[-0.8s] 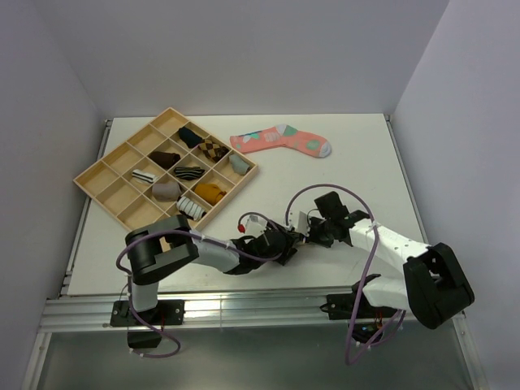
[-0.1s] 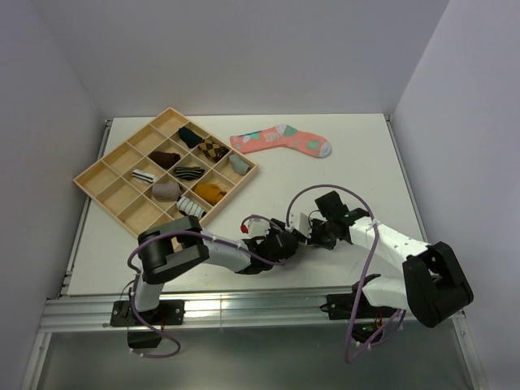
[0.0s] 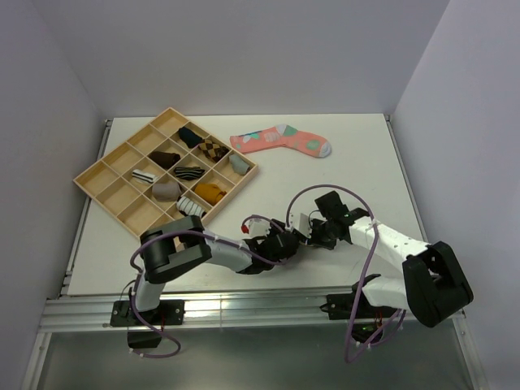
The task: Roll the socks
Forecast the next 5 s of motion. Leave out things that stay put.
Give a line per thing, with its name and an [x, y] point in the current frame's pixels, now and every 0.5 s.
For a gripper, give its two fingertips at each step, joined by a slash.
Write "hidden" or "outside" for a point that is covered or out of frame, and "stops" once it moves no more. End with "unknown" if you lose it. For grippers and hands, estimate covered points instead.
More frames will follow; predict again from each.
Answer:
beige and brown rolled sock: [308, 242] [309, 242] [311, 242] [300, 239] [244, 216] [166, 186] [124, 189] [116, 190] [119, 194] stops
robot's left gripper: [299, 241]/[304, 230] [303, 237]/[305, 233] [307, 239]/[309, 234] [296, 237]/[298, 233] [248, 205]/[252, 202] [140, 188]/[143, 182] [111, 190]/[112, 184] [106, 188]/[107, 183] [110, 198]/[111, 193] stops
robot's right gripper: [316, 245]/[317, 241] [317, 245]/[318, 241] [314, 247]/[319, 226] [326, 231]/[340, 211] [331, 225]/[348, 208] [330, 219]/[347, 202] [329, 219]/[345, 201] [328, 219]/[343, 201] [327, 222]/[342, 205] stops

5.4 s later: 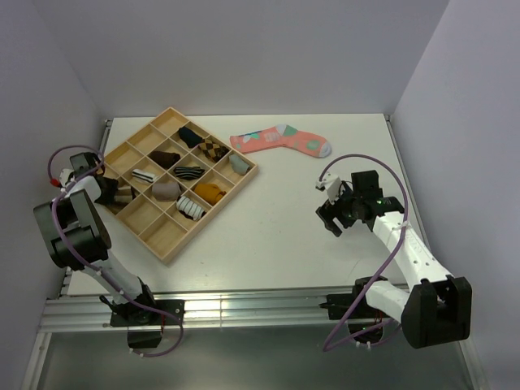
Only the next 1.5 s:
robot's left gripper: [112, 199]/[115, 190] [110, 202]/[114, 188] [107, 187]/[112, 172] [217, 161]/[231, 155]
robot's right gripper: [326, 226]/[341, 209] [325, 229]/[339, 211] [325, 228]/[339, 211] [326, 214]/[344, 197]

